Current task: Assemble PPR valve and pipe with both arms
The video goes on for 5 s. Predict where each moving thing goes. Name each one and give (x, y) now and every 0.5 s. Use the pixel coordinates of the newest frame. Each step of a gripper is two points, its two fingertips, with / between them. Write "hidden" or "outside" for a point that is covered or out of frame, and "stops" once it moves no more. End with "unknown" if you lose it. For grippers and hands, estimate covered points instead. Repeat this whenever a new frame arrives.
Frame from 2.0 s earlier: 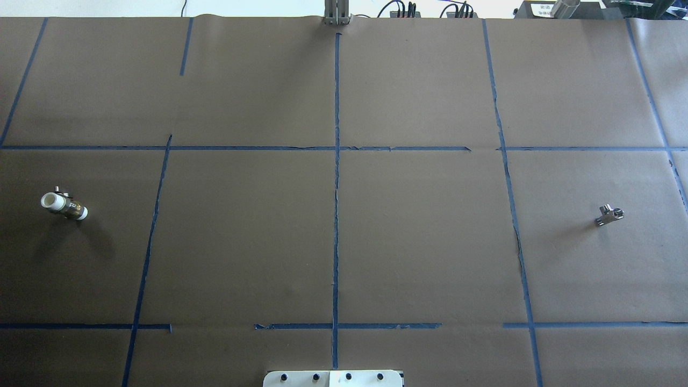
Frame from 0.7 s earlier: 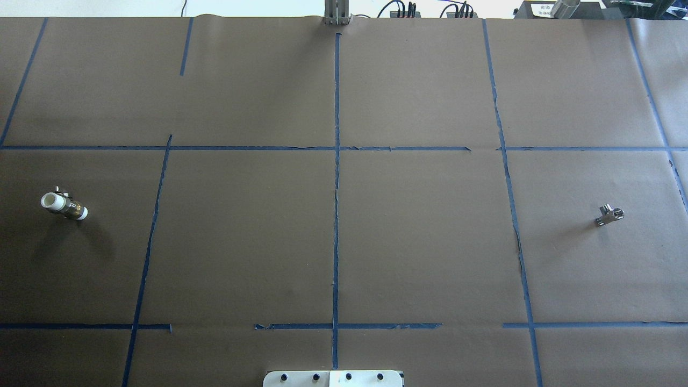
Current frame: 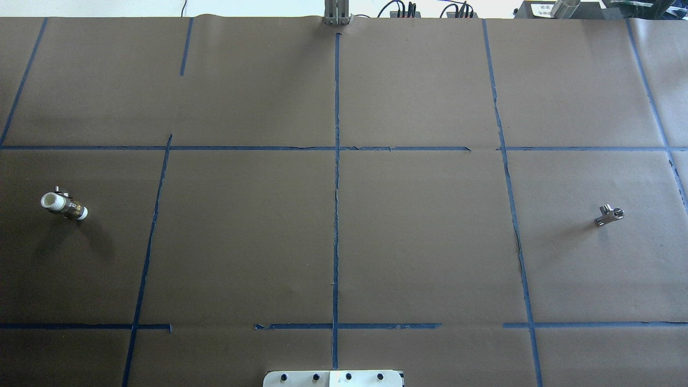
white PPR valve with brass body: (65, 206) (65, 206) (65, 206) (65, 206) (65, 206) (67, 204) (70, 201) (73, 198) (114, 176) (204, 184) (282, 189)
robot's left gripper: outside outside (7, 190)/(49, 189) (36, 205)/(78, 203) (38, 208)/(77, 206) (50, 208)/(69, 207) (51, 206)/(67, 205) (57, 201)/(73, 201) (95, 178)/(113, 177) (191, 183)/(209, 182) (283, 190)/(300, 188)

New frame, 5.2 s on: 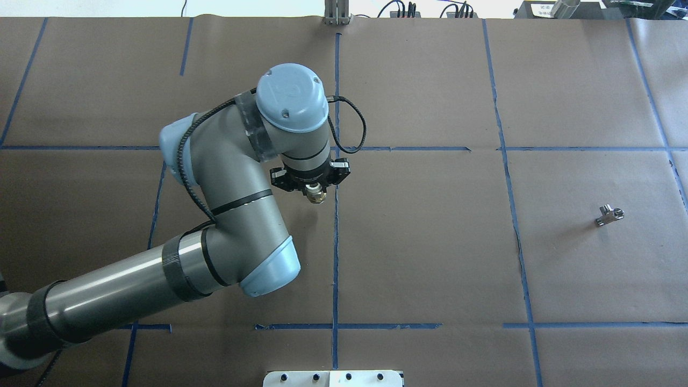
white PPR valve with brass body: (313, 190) (333, 197) (334, 199) stops
robot's left gripper: (306, 192)/(322, 189) (327, 198)/(343, 196) (326, 202)/(342, 199) (328, 202)/(343, 200) (326, 202)/(350, 199) (314, 201)/(356, 196) (267, 194)/(310, 193) (132, 167)/(174, 178) outside outside outside
robot's right gripper: outside outside outside outside outside outside outside outside outside outside (640, 174)/(677, 169)

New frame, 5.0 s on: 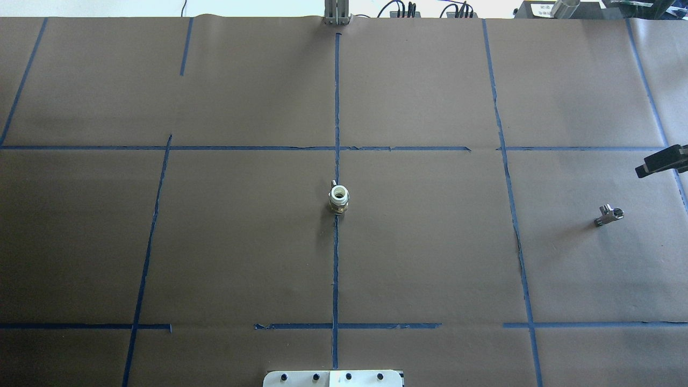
small chrome pipe fitting: (609, 215) (609, 215) (609, 215) (609, 215) (609, 215) (605, 208) (580, 199) (505, 186) (430, 173) (380, 186) hidden
robot's right gripper: (637, 175)/(673, 170) (599, 192)/(635, 185) (594, 207)/(630, 199) (599, 221)/(634, 212) (598, 222)/(620, 216) (602, 216)/(613, 212) (583, 201)/(594, 197) (511, 177)/(523, 175) (422, 172)/(435, 175) (367, 184)/(381, 191) (344, 194)/(358, 202)

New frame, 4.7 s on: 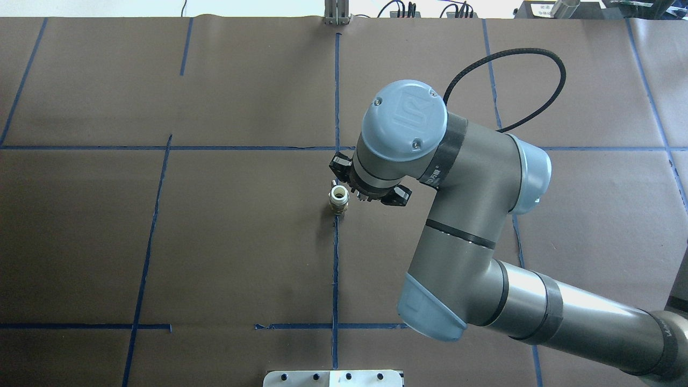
robot's right gripper: (355, 189)/(369, 196) (339, 193)/(352, 200) (331, 187)/(345, 194) (329, 184)/(342, 191) (331, 185)/(343, 192) (330, 186)/(343, 193) (329, 189)/(342, 195) (329, 194)/(342, 200) (331, 195)/(344, 201) (331, 192)/(347, 199) (321, 185)/(358, 202)

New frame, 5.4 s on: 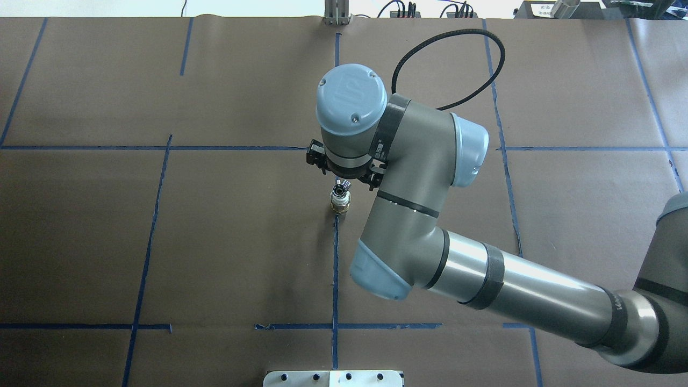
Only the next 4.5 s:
robot's right gripper: (329, 171)/(371, 185) (399, 128)/(443, 133) (540, 95)/(580, 87) outside outside outside stops

